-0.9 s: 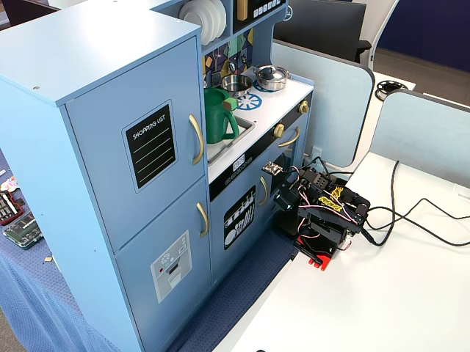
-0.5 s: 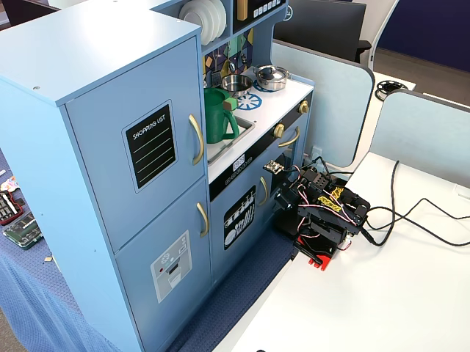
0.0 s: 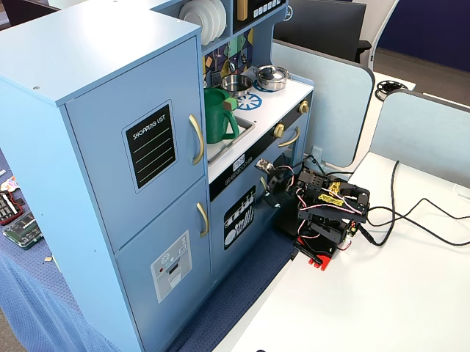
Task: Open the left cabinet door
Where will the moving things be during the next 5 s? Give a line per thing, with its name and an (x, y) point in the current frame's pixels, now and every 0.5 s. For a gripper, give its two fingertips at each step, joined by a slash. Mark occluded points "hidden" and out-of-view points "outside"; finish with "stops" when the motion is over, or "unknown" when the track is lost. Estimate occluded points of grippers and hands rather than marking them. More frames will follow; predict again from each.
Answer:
blue cabinet door with shopping list: (147, 143) (147, 143) (147, 143) (147, 143) (151, 146) (161, 152) (160, 151) (162, 153) (170, 161) (173, 166) (173, 166)
black robot gripper: (257, 202)/(260, 206) (237, 182)/(239, 188) (218, 162)/(217, 170) (200, 145)/(199, 156) (197, 148)/(198, 162) (211, 162)/(215, 176) (223, 143)/(226, 154) (225, 138)/(227, 151) (225, 152)/(227, 166) (237, 170)/(240, 181) (261, 204)/(264, 207)

